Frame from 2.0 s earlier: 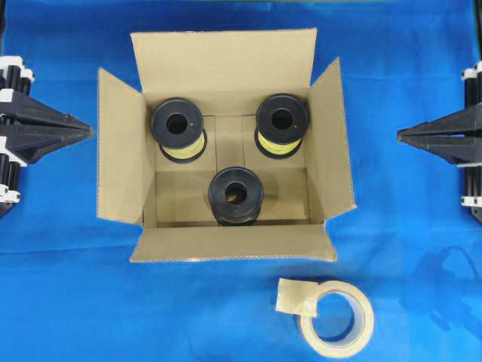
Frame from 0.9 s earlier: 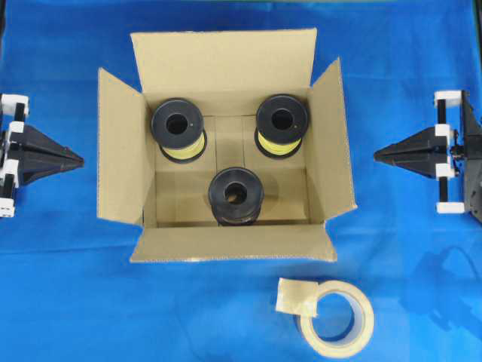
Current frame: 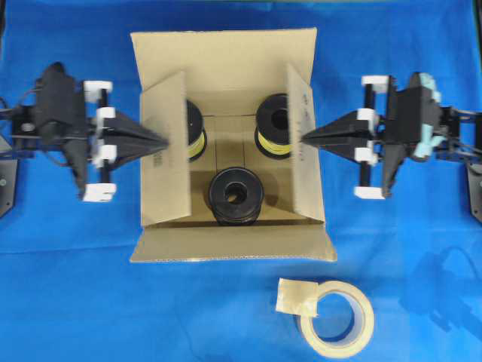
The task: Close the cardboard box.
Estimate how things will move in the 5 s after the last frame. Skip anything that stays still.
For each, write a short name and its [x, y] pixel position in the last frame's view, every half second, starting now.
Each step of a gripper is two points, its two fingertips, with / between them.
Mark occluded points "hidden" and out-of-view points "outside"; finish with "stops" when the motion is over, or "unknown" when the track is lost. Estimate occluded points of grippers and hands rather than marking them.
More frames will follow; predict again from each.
robot's left gripper: [166, 143]/[166, 146] [205, 137]/[206, 140] [204, 144]/[204, 147] [219, 134]/[220, 137] [251, 87]/[251, 90] stops
robot's right gripper: [305, 142]/[306, 136] [267, 142]/[267, 137] [266, 146]/[267, 141] [266, 146]/[267, 141] [266, 146]/[267, 141] [266, 146]/[267, 141] [268, 145]/[269, 140] [296, 187]/[295, 180] [338, 298]/[334, 291] [324, 306]/[321, 299] [317, 239]/[315, 233]

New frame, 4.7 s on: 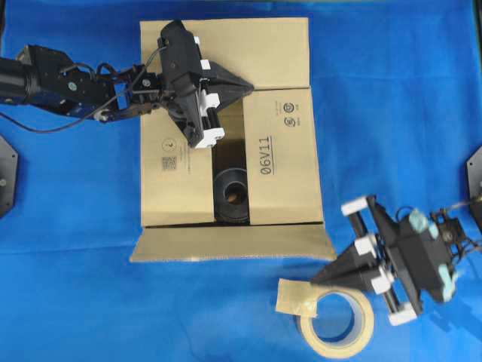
cardboard box: [230, 140] [230, 132] [230, 129] [230, 128] [230, 127] [230, 127] [230, 128] [230, 130] [230, 158] stops
robot's left gripper: [253, 87]/[254, 90] [253, 90]/[254, 93] [254, 91]/[255, 94] [256, 86]/[256, 88] [250, 18]/[251, 21] outside outside [239, 12]/[241, 15] [238, 64]/[238, 67] [221, 122]/[222, 124] [203, 132]/[204, 134]
robot's right gripper: [318, 288]/[315, 282] [312, 196]/[311, 189] [301, 191]/[301, 185] [298, 190]/[298, 185] [296, 190]/[296, 184] [296, 189]/[296, 183] [295, 187]/[296, 181] [295, 183]/[295, 177] [295, 181]/[295, 175] [294, 180]/[295, 174] [292, 172]/[292, 166]

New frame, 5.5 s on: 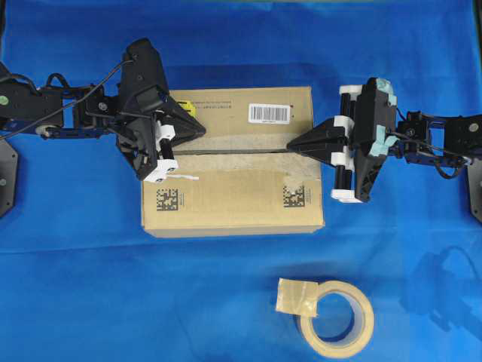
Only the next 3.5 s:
robot's left gripper: [203, 132]/[203, 135] [205, 130]/[206, 133] [194, 133]/[194, 135] [174, 146]/[174, 149] [167, 152]/[167, 155] [167, 157]/[167, 160] [167, 160]/[167, 163] [169, 162]/[170, 164]
robot's right gripper: [290, 149]/[291, 143] [295, 150]/[295, 145] [298, 155]/[299, 150] stops

